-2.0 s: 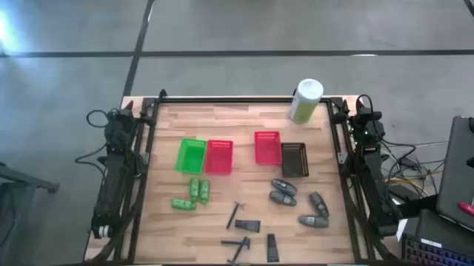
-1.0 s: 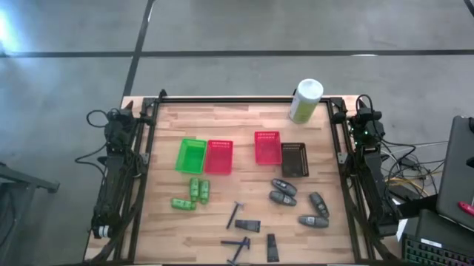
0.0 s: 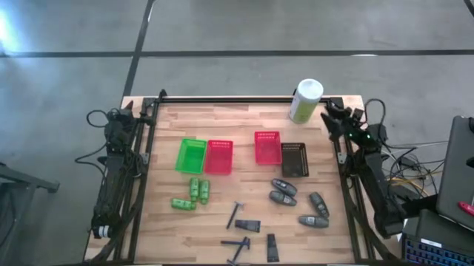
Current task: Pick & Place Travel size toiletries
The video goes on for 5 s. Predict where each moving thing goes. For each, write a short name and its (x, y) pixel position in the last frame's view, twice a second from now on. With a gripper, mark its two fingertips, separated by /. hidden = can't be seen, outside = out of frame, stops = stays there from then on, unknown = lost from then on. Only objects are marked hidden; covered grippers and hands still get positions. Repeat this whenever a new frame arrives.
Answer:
robot's right gripper: (320, 115)/(324, 107) (318, 140)/(312, 130) (302, 130)/(298, 122) (285, 131)/(283, 124) (279, 126)/(277, 116) (272, 132)/(270, 126) (274, 159)/(271, 155) (295, 182)/(298, 171) (316, 197)/(329, 187) (315, 204)/(329, 195) (311, 208)/(324, 197)

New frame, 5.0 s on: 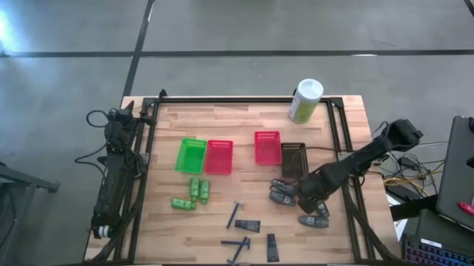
dark gray bottle: (319, 205) (319, 205) (319, 203) (313, 188) (304, 169) (298, 161) (294, 162) stops
robot's right gripper: (311, 208)/(324, 197) (312, 207)/(323, 195) (315, 205)/(323, 197) (311, 196)/(319, 192) (295, 157)/(303, 155) (290, 157)/(298, 154) (289, 153)/(300, 148) (311, 184)/(315, 169) (320, 228)/(319, 209) (314, 232)/(315, 215) (312, 234)/(313, 218)

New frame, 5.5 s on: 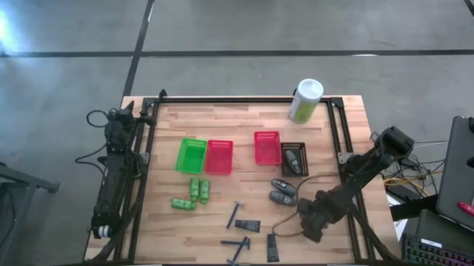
dark gray bottle: (293, 163) (293, 163) (293, 163) hidden (287, 160) (286, 160) (286, 160) (286, 159) (285, 155) stops
robot's right gripper: (310, 224)/(314, 215) (296, 167)/(304, 169) (283, 156)/(291, 156) (279, 155)/(290, 156) (280, 166)/(293, 164) (291, 198)/(297, 188) (288, 200)/(294, 189) (292, 185)/(298, 177) (289, 190)/(294, 181) (279, 204)/(281, 191) (278, 208)/(280, 194)

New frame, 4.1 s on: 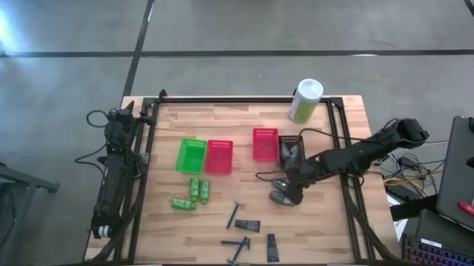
dark gray bottle: (283, 199) (283, 199) (284, 199) (290, 183) (296, 162) (294, 148) stops
robot's right gripper: (287, 194)/(291, 184) (278, 206)/(280, 192) (278, 207)/(280, 194) (283, 197)/(287, 187) (291, 152)/(301, 153) (288, 144)/(299, 145) (285, 150)/(297, 145) (291, 182)/(294, 170) (286, 196)/(291, 180) (284, 194)/(290, 181) (281, 191)/(285, 183)

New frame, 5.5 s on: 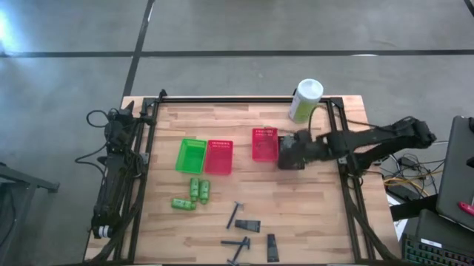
robot's right gripper: (284, 155)/(293, 152) (284, 158)/(294, 154) (285, 154)/(296, 149) (283, 150)/(296, 144) (283, 172)/(292, 163) (279, 183)/(287, 177) (278, 183)/(285, 176) (276, 184)/(283, 175) (274, 186)/(282, 176) (268, 189)/(276, 178) (265, 182)/(272, 172)

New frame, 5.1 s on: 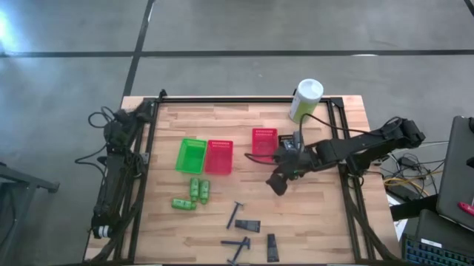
robot's left gripper: (145, 104)/(150, 102) (143, 94)/(147, 93) (161, 108)/(168, 111) (183, 155)/(186, 165) (172, 175)/(173, 189) (180, 204)/(173, 217) (183, 204)/(178, 217) (175, 203)/(171, 216) (183, 199)/(179, 212) (184, 200)/(181, 212) (186, 203)/(183, 211)
robot's right gripper: (267, 182)/(274, 172) (268, 181)/(274, 172) (268, 177)/(274, 168) (267, 171)/(274, 162) (269, 169)/(274, 161) (268, 169)/(275, 161) (269, 169)/(274, 161) (269, 170)/(276, 161) (272, 171)/(280, 160) stops

